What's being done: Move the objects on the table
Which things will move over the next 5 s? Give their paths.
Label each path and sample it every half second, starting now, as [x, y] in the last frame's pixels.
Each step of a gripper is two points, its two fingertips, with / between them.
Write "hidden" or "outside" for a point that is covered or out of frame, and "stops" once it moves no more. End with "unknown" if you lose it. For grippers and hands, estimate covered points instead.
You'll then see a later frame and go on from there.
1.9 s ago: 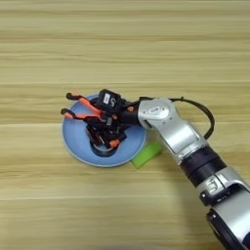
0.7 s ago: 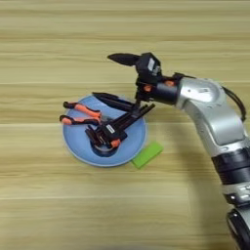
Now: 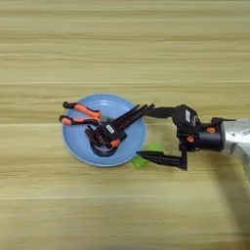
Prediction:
green rectangular block: [147, 155] [147, 155] [149, 156] [151, 157] [151, 157] [153, 156] [158, 154] [164, 149] [155, 141] [123, 129] [116, 127]
black robot gripper: [141, 112]/[136, 153] [149, 129]/[146, 170] [150, 138]/[148, 178] [145, 137]/[142, 173] [144, 141]/[141, 171] [144, 145]/[143, 166] [149, 147]/[149, 161] [156, 141]/[156, 155] [147, 133]/[146, 148] [114, 121]/[112, 136] [109, 116]/[107, 134]

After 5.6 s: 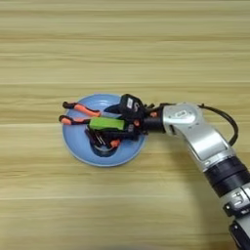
orange and black pliers: [86, 116] [86, 116] [86, 116] [86, 116] [86, 116] [86, 116] [86, 116] [86, 116] [86, 116] [89, 111] [91, 107]
blue plate: [104, 130] [104, 130] [104, 130] [104, 130] [104, 130] [104, 130] [104, 130] [104, 130] [104, 130] [105, 126] [106, 122]
black hex key set: [115, 128] [115, 128] [115, 128] [115, 128] [115, 128] [115, 128] [115, 128] [115, 128] [116, 128] [117, 126] [118, 123]
black tape roll: [104, 145] [104, 145] [104, 145] [104, 145] [104, 145] [104, 145] [104, 145] [104, 145] [104, 145] [104, 140] [105, 136]
black robot gripper: [103, 111]/[100, 132] [115, 88]/[105, 112] [126, 65]/[109, 91] [134, 54]/[114, 81] [140, 52]/[119, 78] [146, 50]/[124, 75] [127, 87]/[115, 120] [120, 102]/[109, 135] [114, 111]/[107, 142] [110, 117]/[106, 138] [109, 118]/[106, 133]

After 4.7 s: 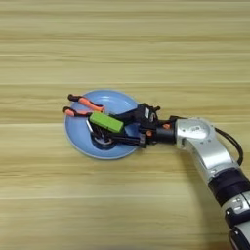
green rectangular block: [106, 122] [106, 122] [108, 120] [111, 117] [117, 100] [137, 76] [166, 60] [177, 68] [182, 81] [182, 88] [180, 94]
black hex key set: [118, 125] [118, 123] [118, 120] stops
black tape roll: [104, 138] [105, 135] [106, 134] stops
black robot gripper: [109, 118]/[105, 136] [110, 117]/[106, 132] [112, 116]/[108, 130] [117, 114]/[111, 127] [124, 98]/[116, 110] [144, 75]/[135, 85] [173, 61]/[162, 69] [184, 68]/[174, 76] [189, 80]/[179, 88] [189, 88]/[180, 96] [187, 92]/[178, 102]

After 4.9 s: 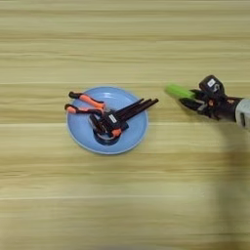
green rectangular block: [180, 92] [178, 101] [177, 109] [175, 115] [175, 117] [175, 117] [175, 117] [175, 117] [175, 117] hidden hidden
black robot gripper: [187, 91]/[179, 100] [186, 99]/[178, 109] [185, 107]/[177, 119] [183, 111]/[176, 124] [183, 108]/[175, 126] [185, 94]/[173, 118] [177, 89]/[165, 116] [161, 94]/[153, 124] [145, 98]/[141, 131] [129, 102]/[127, 137] [117, 109]/[117, 145]

